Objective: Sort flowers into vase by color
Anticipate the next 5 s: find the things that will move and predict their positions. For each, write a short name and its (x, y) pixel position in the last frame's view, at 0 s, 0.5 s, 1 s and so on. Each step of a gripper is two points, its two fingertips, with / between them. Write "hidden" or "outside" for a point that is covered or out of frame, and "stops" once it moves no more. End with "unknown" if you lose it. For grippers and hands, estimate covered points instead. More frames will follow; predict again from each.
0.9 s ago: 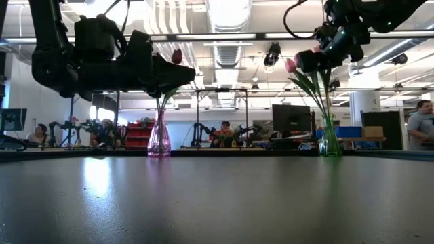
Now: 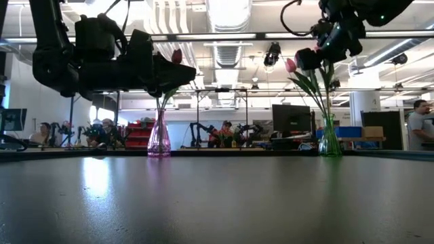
left gripper: (196, 70)/(194, 77) (196, 71)/(194, 77) (194, 70)/(192, 75) (181, 66)/(180, 70) (169, 70)/(168, 73) (157, 76)/(157, 79) (148, 86)/(147, 89) (139, 84)/(139, 87) (126, 81)/(126, 84) (118, 70)/(118, 73) (118, 62)/(118, 65)
right gripper: (316, 62)/(334, 65) (313, 42)/(332, 43) (306, 33)/(318, 31) (295, 31)/(298, 32) (296, 50)/(299, 51) (302, 69)/(304, 71) (320, 77)/(321, 80) (330, 68)/(331, 71) (330, 65)/(332, 68) (331, 60)/(332, 62) (331, 54)/(332, 57)

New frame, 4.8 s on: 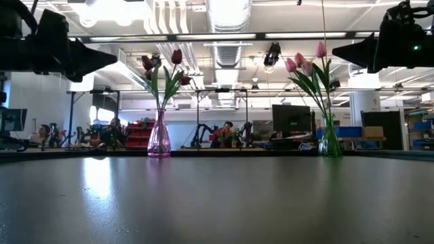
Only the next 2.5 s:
left gripper: (117, 58)/(117, 61) (118, 68)/(118, 72) (119, 76)/(119, 80) (120, 80)/(120, 83) (121, 83)/(120, 87) (121, 85)/(120, 89)
right gripper: (332, 50)/(332, 54) (330, 60)/(331, 63) (330, 66)/(330, 69) stops

